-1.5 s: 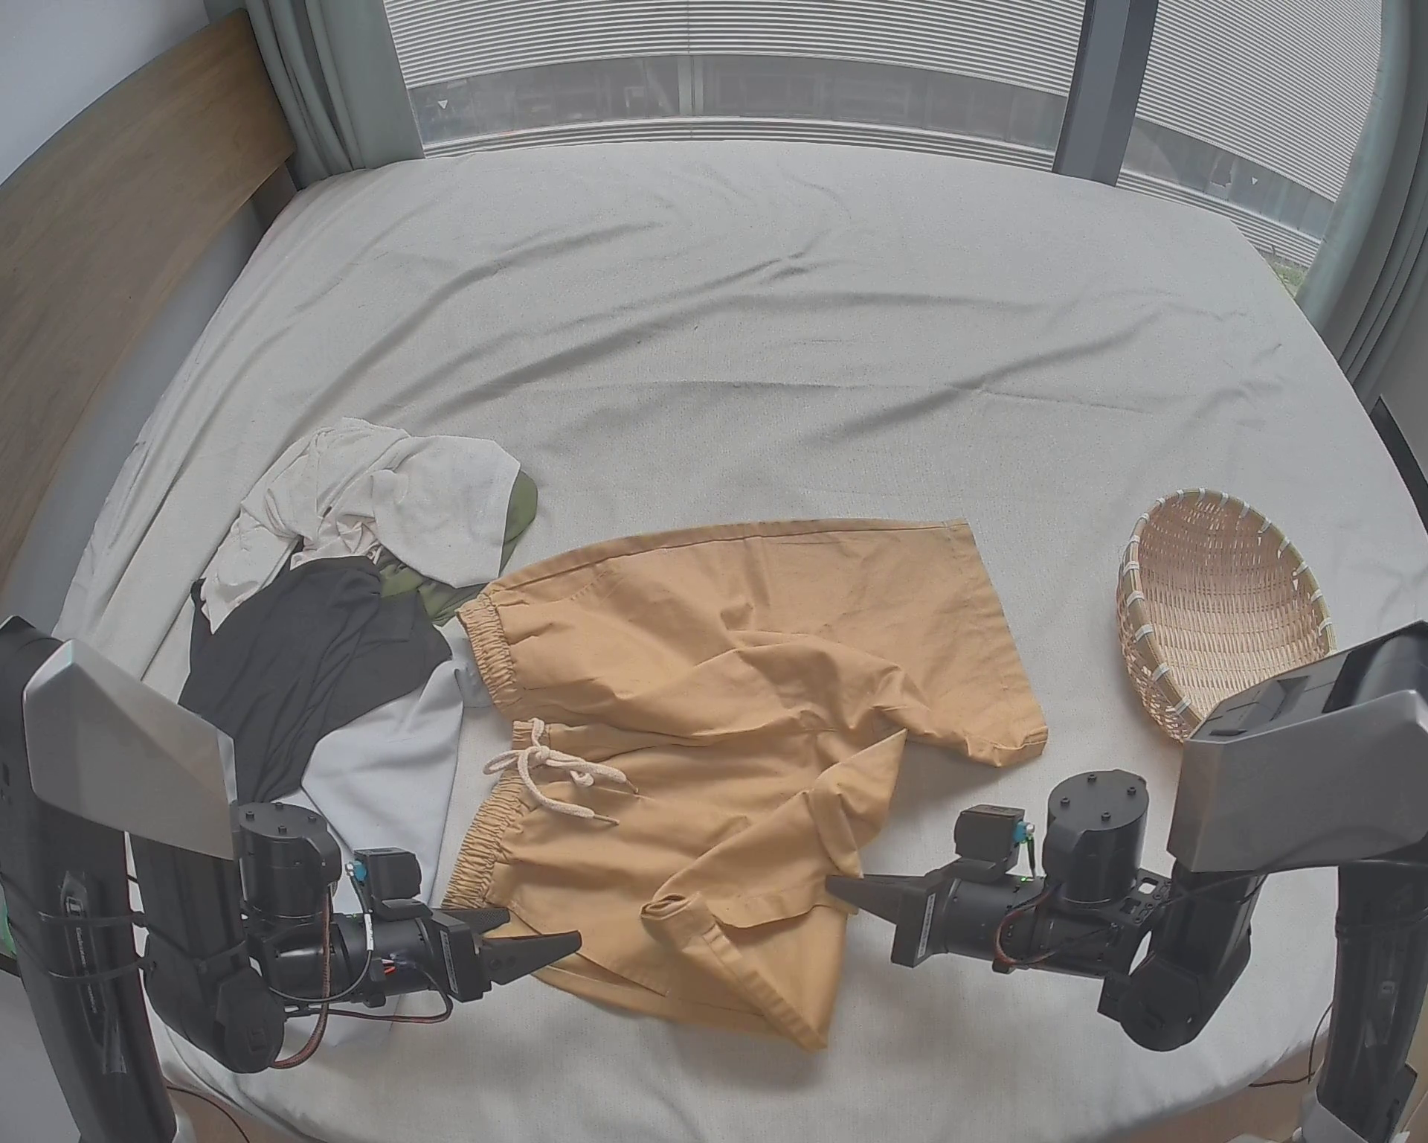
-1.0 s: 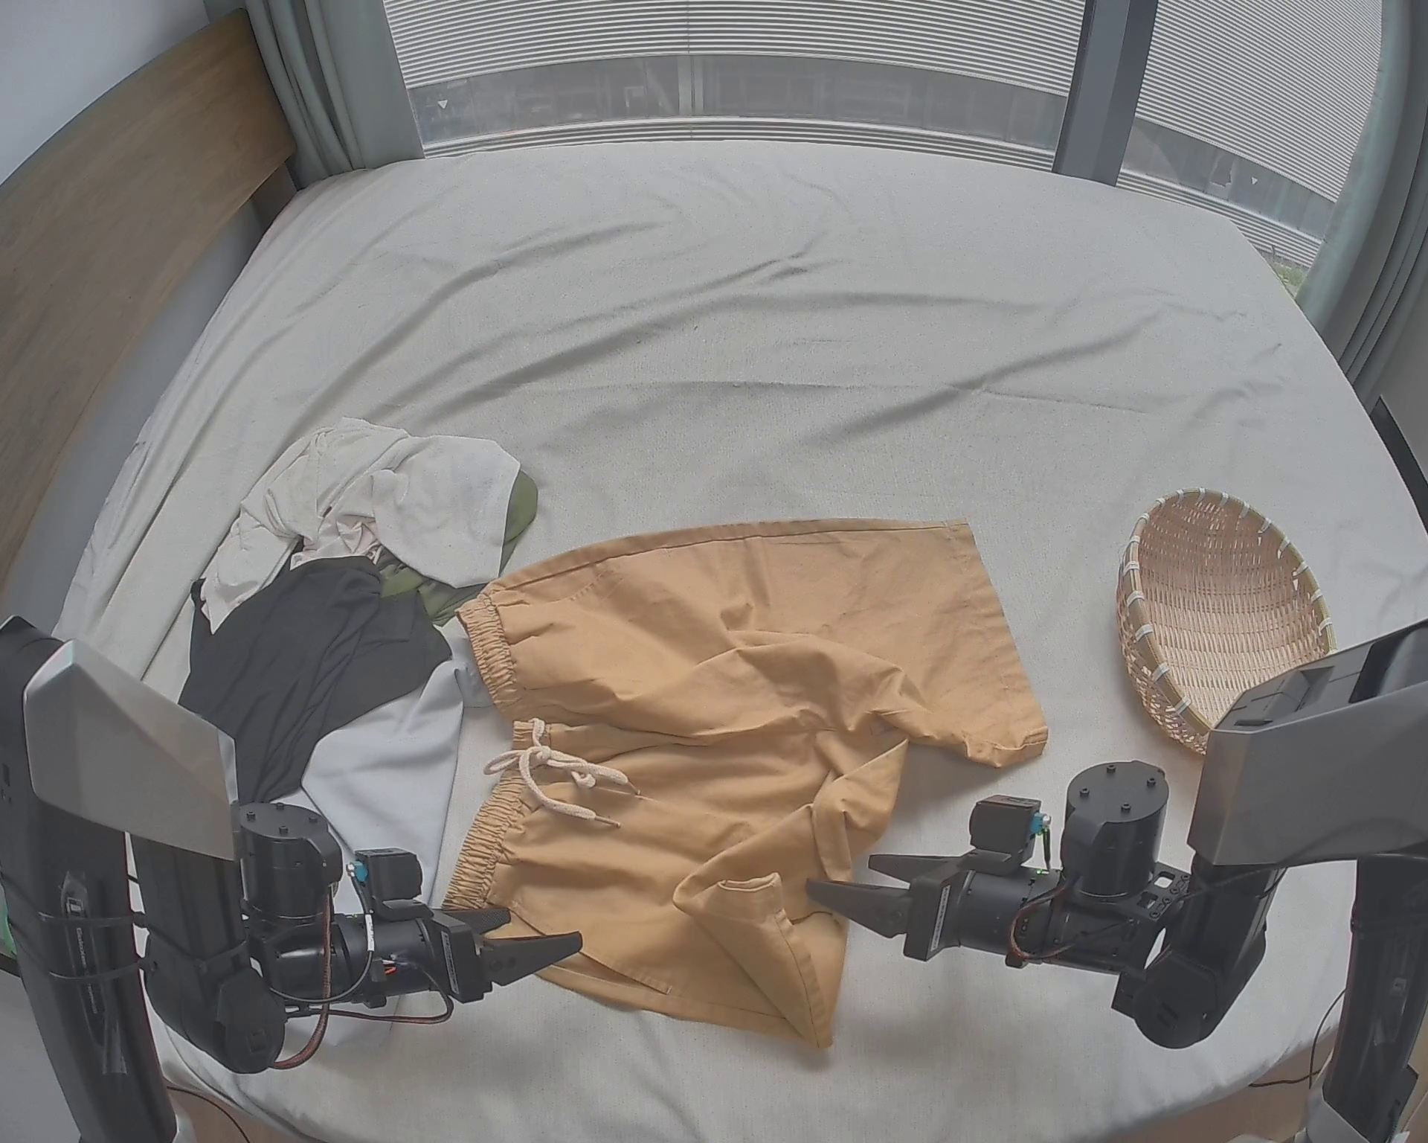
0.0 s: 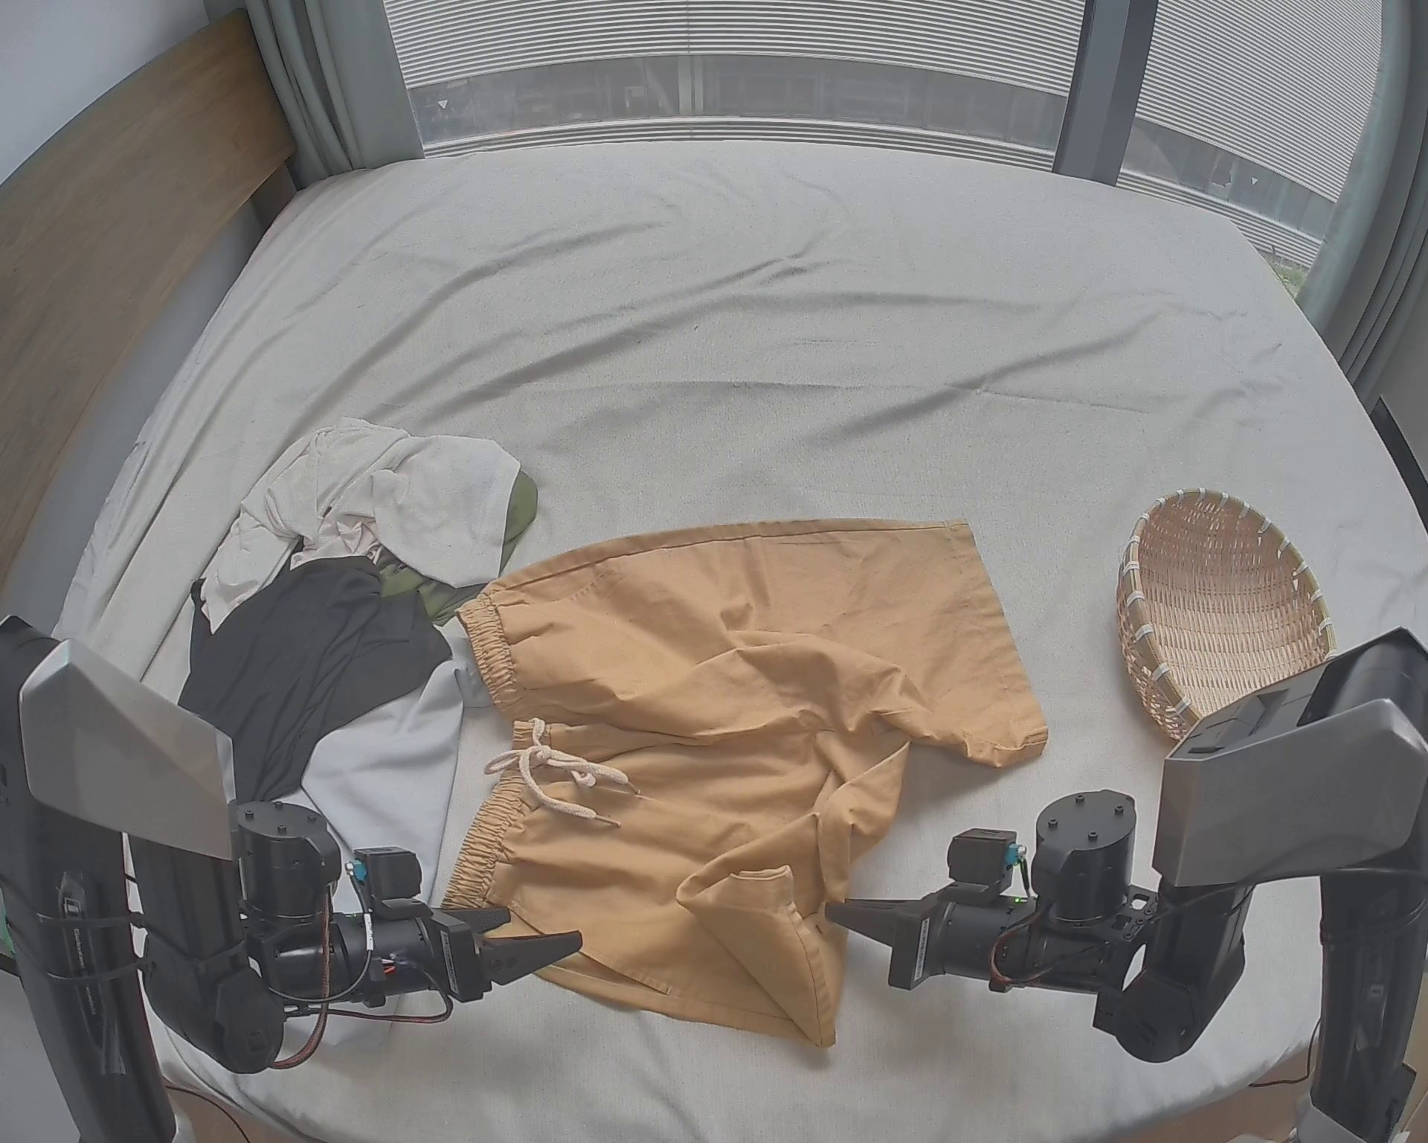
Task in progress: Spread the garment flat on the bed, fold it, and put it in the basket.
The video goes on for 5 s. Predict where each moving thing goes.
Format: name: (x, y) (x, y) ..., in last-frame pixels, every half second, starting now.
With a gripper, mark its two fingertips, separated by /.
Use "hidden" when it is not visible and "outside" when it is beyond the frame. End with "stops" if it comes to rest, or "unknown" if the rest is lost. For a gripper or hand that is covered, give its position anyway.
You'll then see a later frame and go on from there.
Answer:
tan drawstring shorts: (727, 750) (741, 758) (754, 766) (766, 771) stops
robot's right gripper: (831, 901)/(835, 899) (929, 838)/(933, 837) (1037, 774)/(1041, 775) (1093, 745)/(1096, 746) (1094, 720)/(1099, 720) (1057, 753)/(1125, 758) (1042, 824)/(1110, 824) (992, 866)/(1061, 866) (967, 903)/(1033, 900) (980, 977)/(1050, 971) (999, 957)/(1067, 949)

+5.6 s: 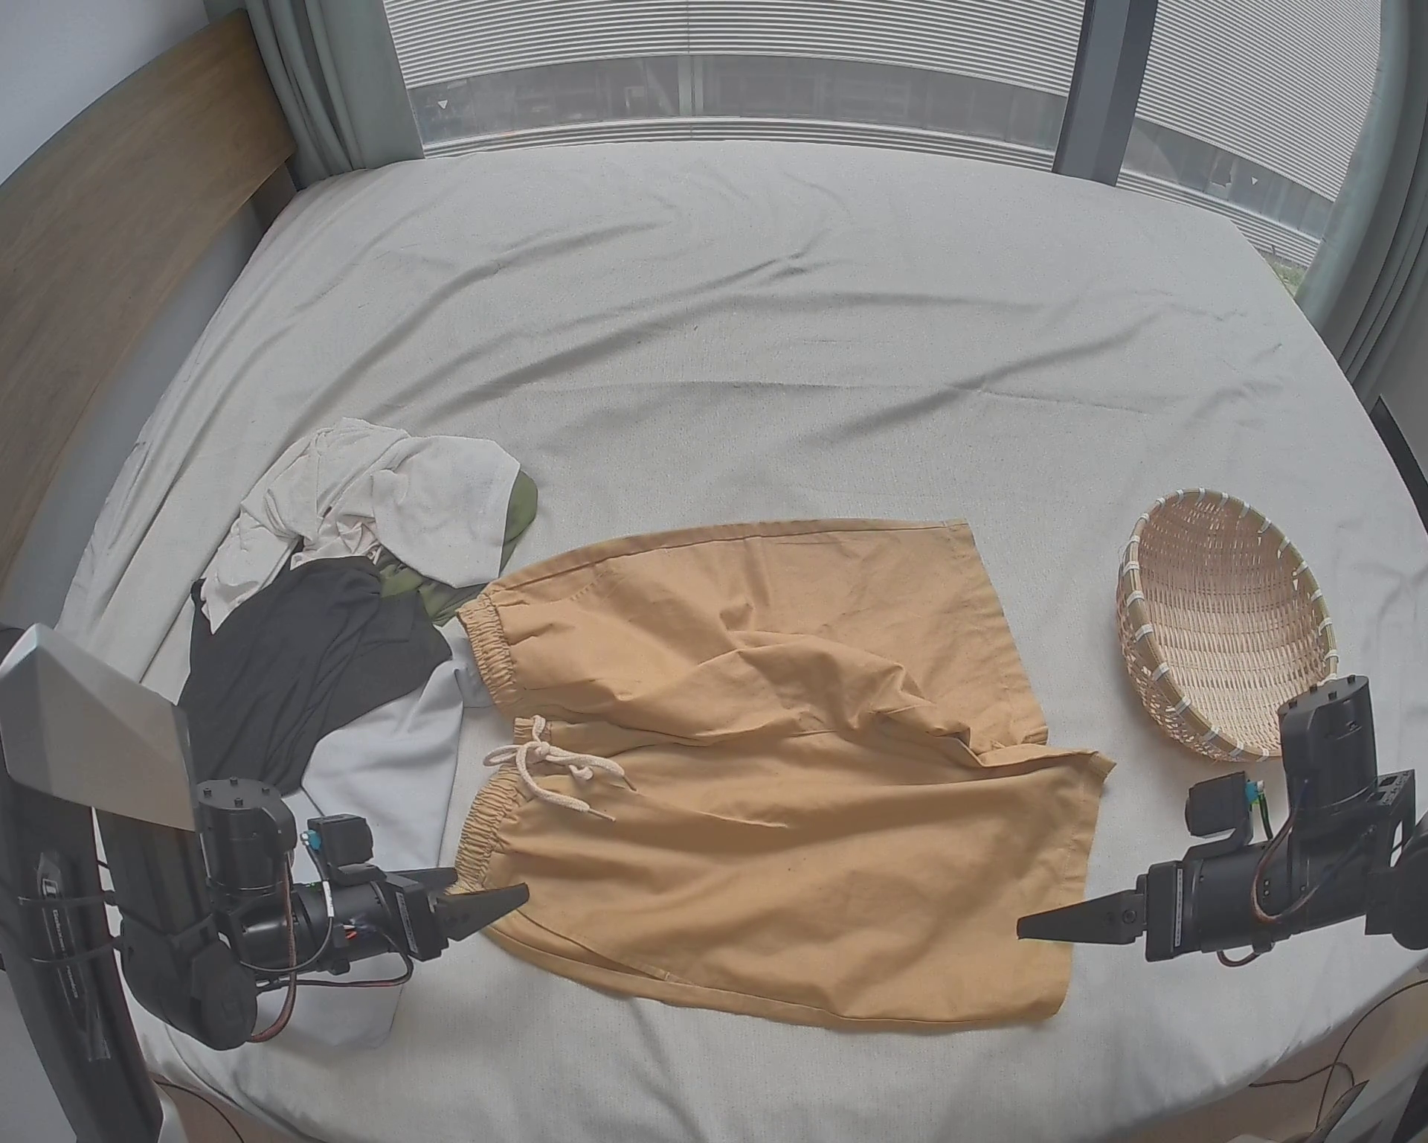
tan drawstring shorts: (779, 775) (779, 775) (779, 775) (779, 775) (779, 775) (779, 775) (779, 780) (779, 784) (774, 787) (766, 772) (752, 750)
robot's left gripper: (450, 874)/(518, 890) (438, 883)/(507, 895) (475, 897)/(480, 898) (480, 893)/(486, 894) (483, 893)/(488, 894) (483, 890)/(488, 892) (486, 879)/(491, 880) (482, 926)/(487, 926) (456, 956)/(462, 958) (460, 894)/(464, 895) (451, 836)/(455, 835)
robot's right gripper: (1022, 920)/(1086, 912) (1024, 912)/(1089, 905) (1029, 931)/(1097, 914) (1036, 964)/(1107, 942) (1007, 994)/(1078, 964) (1024, 997)/(1028, 994) (1022, 1007)/(1025, 1005) (1025, 1025)/(1029, 1023) (1024, 1033)/(1027, 1031) (1037, 942)/(1040, 940) (1058, 807)/(1061, 806)

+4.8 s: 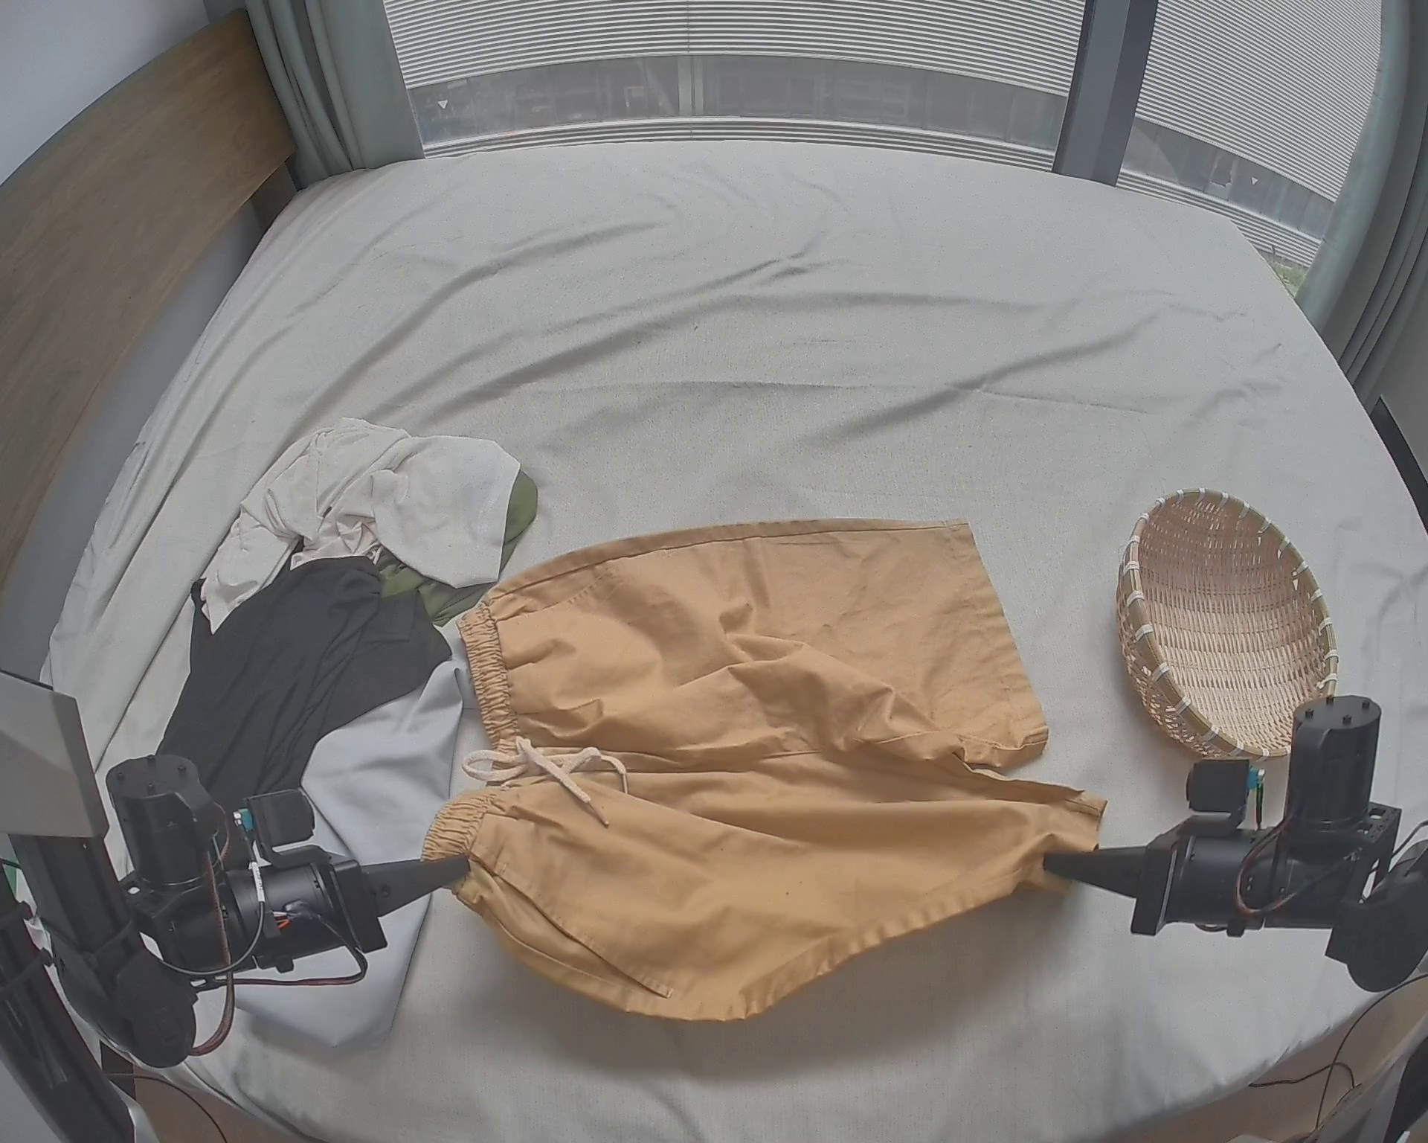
tan drawstring shorts: (759, 759) (743, 737) (750, 710) (777, 675) (781, 666) (777, 661) (772, 664) stops
robot's left gripper: (458, 857)/(462, 858) (441, 827)/(444, 827) (437, 790)/(441, 789) (445, 747)/(449, 745) (433, 692)/(437, 689) (435, 676)/(438, 673) (433, 666)/(451, 647) (406, 660)/(452, 609) (444, 704)/(498, 664) (453, 717)/(509, 681) (452, 717)/(508, 680)
robot's right gripper: (1051, 842)/(1054, 841) (1074, 740)/(1076, 740) (1111, 639)/(1113, 640) (1110, 584)/(1111, 585) (1075, 541)/(1076, 542) (1041, 505)/(1043, 506) (1010, 498)/(1021, 509) (1010, 492)/(1045, 529) (964, 693)/(1020, 719) (956, 778)/(1020, 789) (948, 775)/(1013, 789)

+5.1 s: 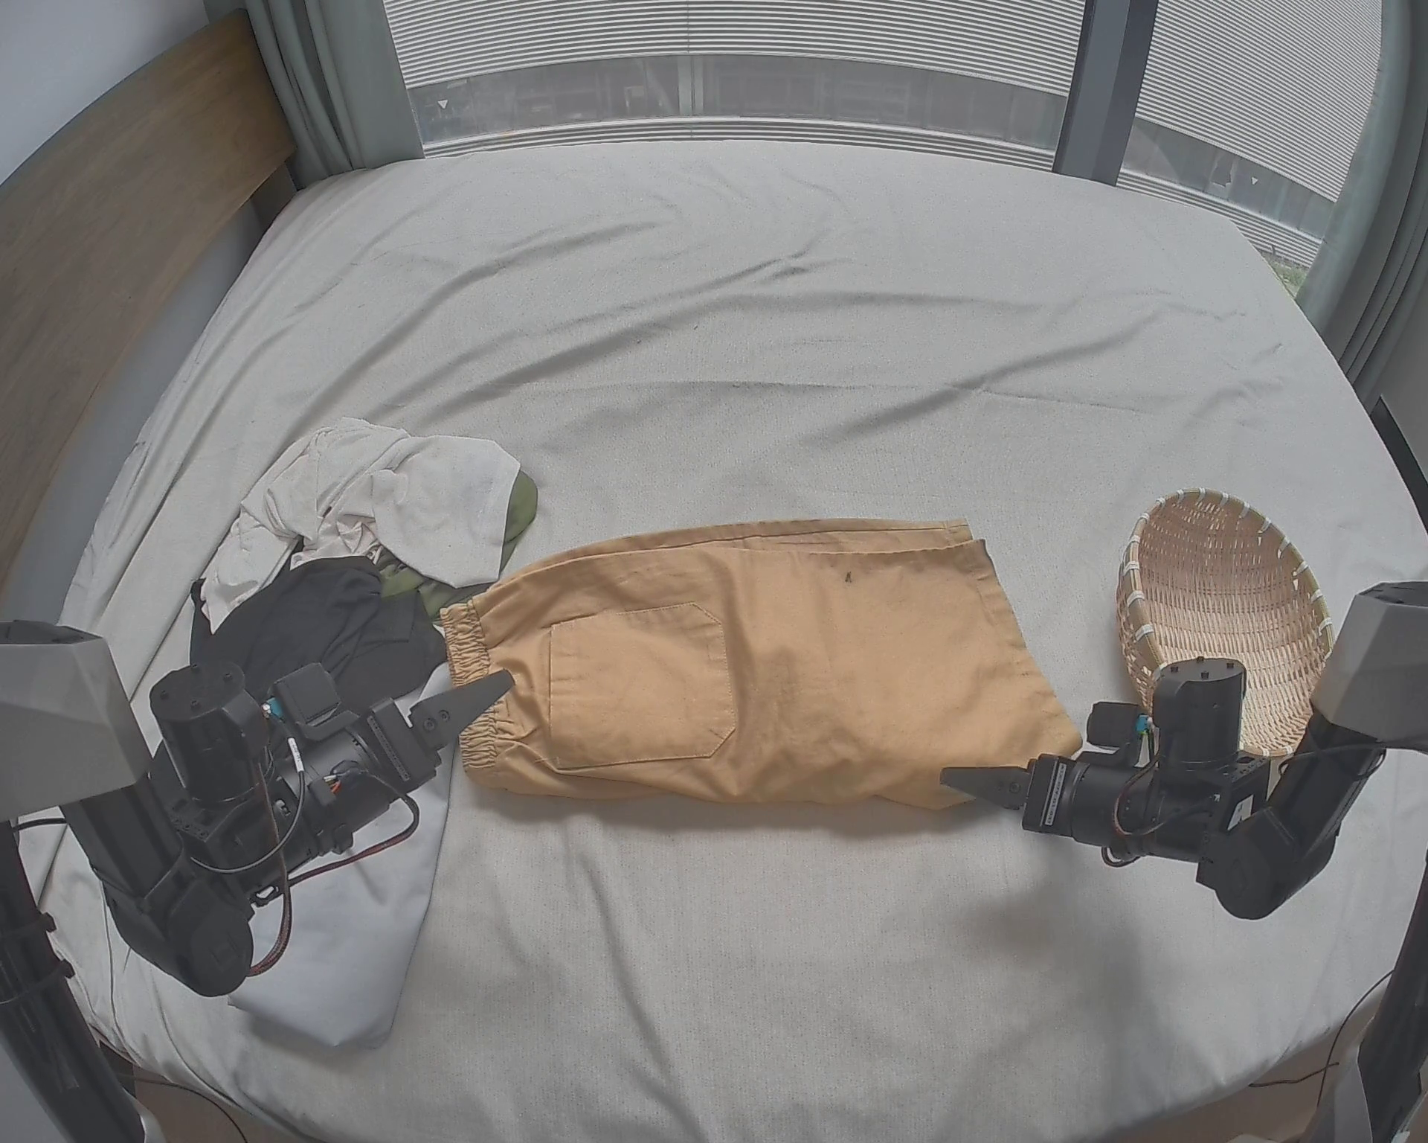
tan drawstring shorts: (763, 668) (763, 668) (763, 667) (763, 666) (762, 665) (761, 672) (783, 690) (804, 705) (808, 715) (815, 721) (809, 727)
robot's left gripper: (451, 716)/(507, 679) (448, 711)/(504, 674) (447, 709)/(502, 672) (446, 708)/(501, 670) (434, 698)/(488, 658) (432, 709)/(486, 669) (451, 741)/(507, 703) (497, 782)/(557, 748) (513, 784)/(575, 751) (535, 775)/(599, 743) (550, 761)/(609, 732)
robot's right gripper: (945, 763)/(1009, 776) (934, 704)/(992, 733) (924, 750)/(985, 788) (939, 692)/(1000, 735) (932, 652)/(985, 696) (944, 690)/(948, 693) (999, 709)/(1004, 712) (1030, 722)/(1036, 725) (975, 754)/(1054, 772) (997, 690)/(1077, 704) (1030, 636)/(1103, 654)

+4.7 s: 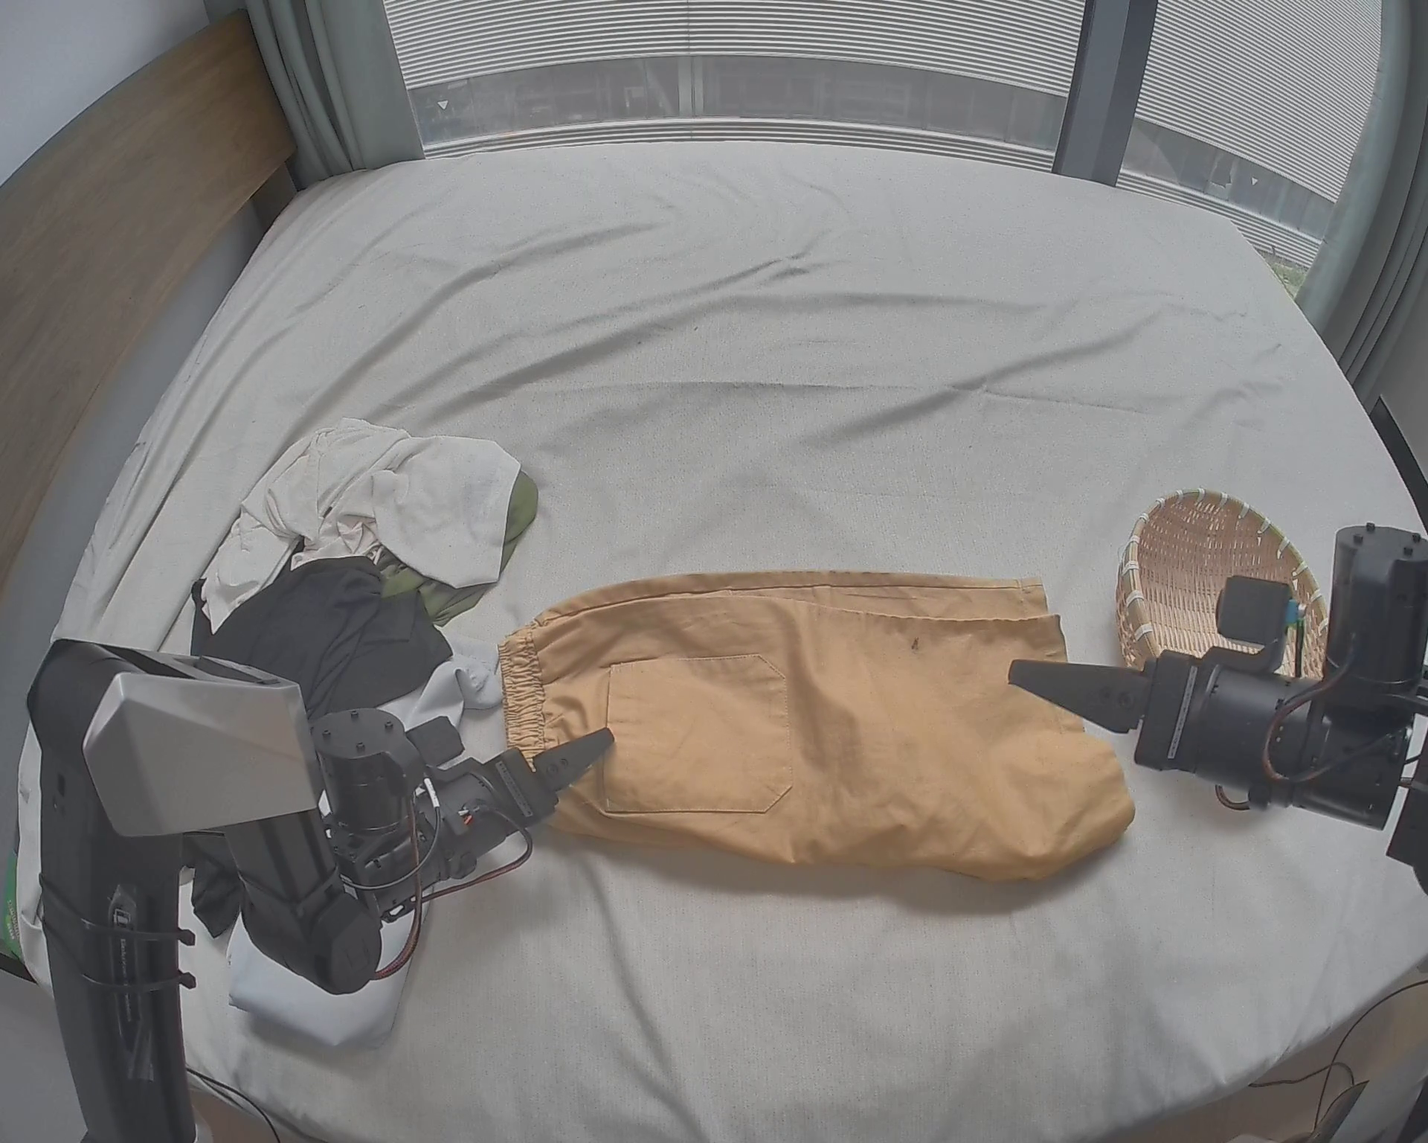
tan drawstring shorts: (819, 723) (803, 729) (786, 735) (761, 740) (749, 743) (799, 743) (847, 730) (873, 733) (875, 745) (879, 750) (882, 756)
robot's left gripper: (544, 766)/(608, 735) (566, 750)/(582, 742) (523, 731)/(531, 725) (445, 725)/(451, 720) (505, 699)/(512, 695) (642, 705)/(651, 703) (763, 642)/(773, 641) (876, 650)/(887, 649) (870, 665)/(958, 651) (795, 661)/(883, 640) (590, 656)/(658, 633)
robot's right gripper: (1021, 655)/(1097, 672) (1029, 639)/(1102, 656) (1013, 665)/(1089, 680) (1004, 676)/(1082, 690) (1008, 663)/(1085, 680) (1028, 631)/(1103, 655) (1037, 618)/(1110, 645) (1055, 593)/(1123, 625) (1062, 585)/(1129, 618) (1058, 594)/(1126, 626) (1031, 629)/(1102, 655)

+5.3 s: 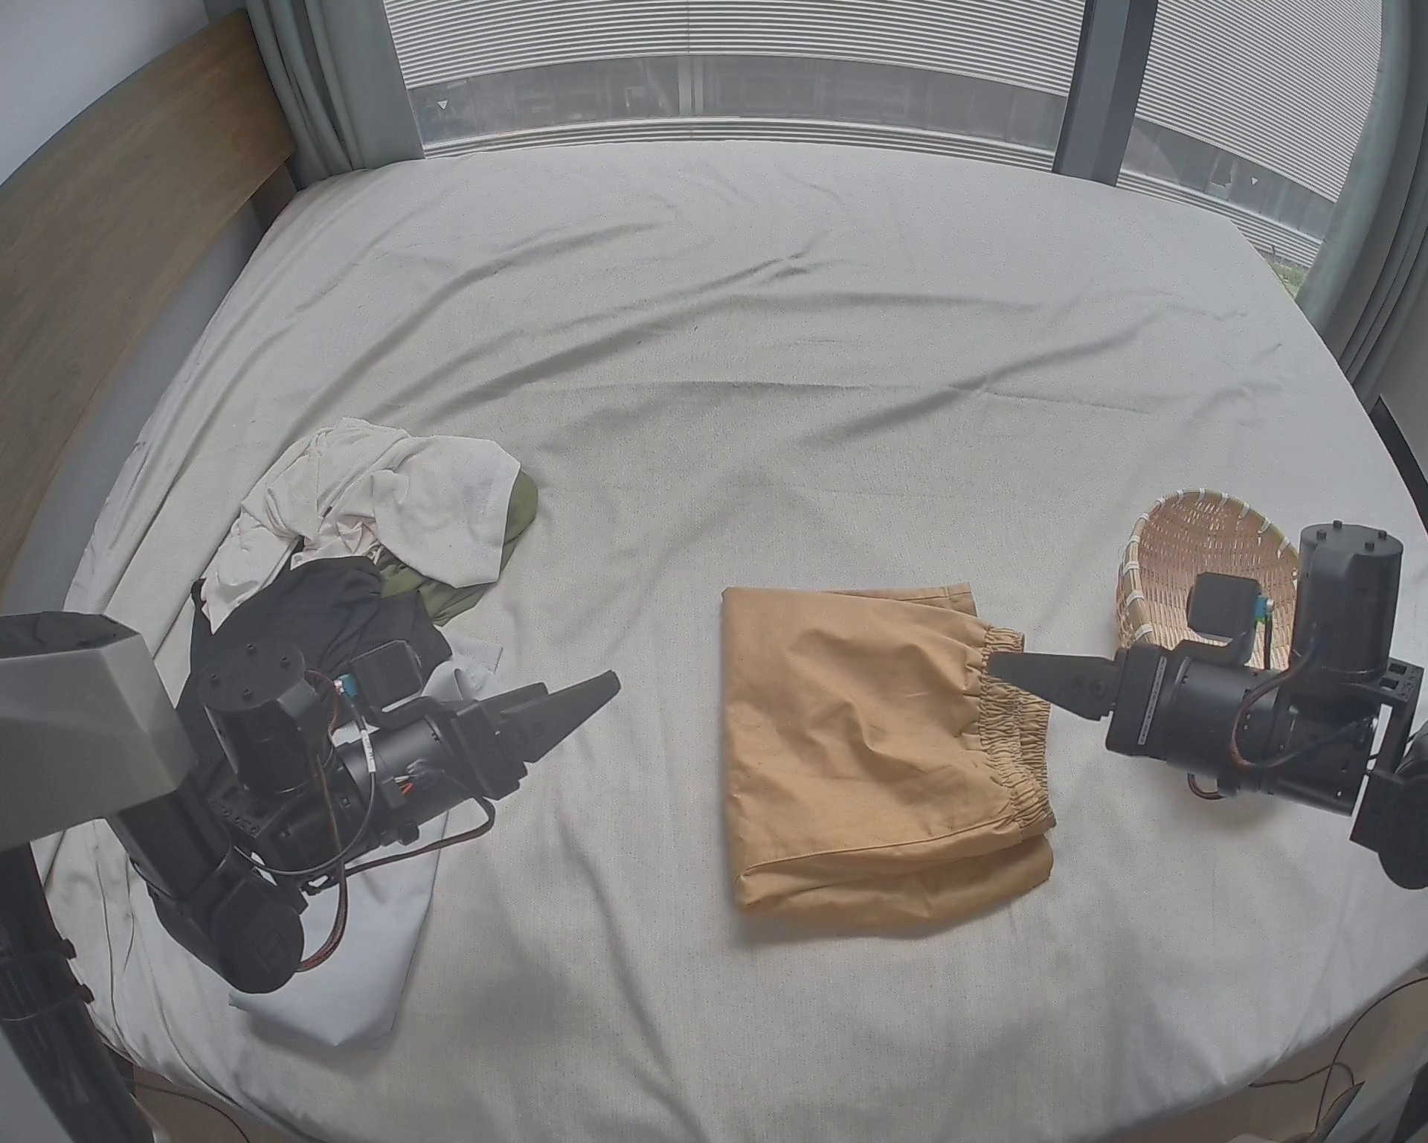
tan drawstring shorts: (884, 759) (884, 759) (884, 759) (884, 759) (878, 759) (861, 745) (855, 680) (938, 583) (1080, 524) (1171, 526) (1207, 531)
robot's left gripper: (535, 691)/(604, 685) (518, 741)/(584, 738) (520, 745)/(587, 743) (521, 748)/(588, 749) (521, 749)/(589, 750) (522, 740)/(590, 741) (527, 740)/(601, 757) stops
robot's right gripper: (992, 658)/(1068, 677) (991, 741)/(1070, 752) (989, 822)/(1068, 831) (955, 791)/(1027, 805) (938, 798)/(965, 806) (921, 742)/(932, 744) (913, 637)/(922, 639) (1007, 508)/(1015, 512) (1159, 464)/(1170, 468) (1239, 461)/(1249, 466) (1295, 503)/(1307, 506)

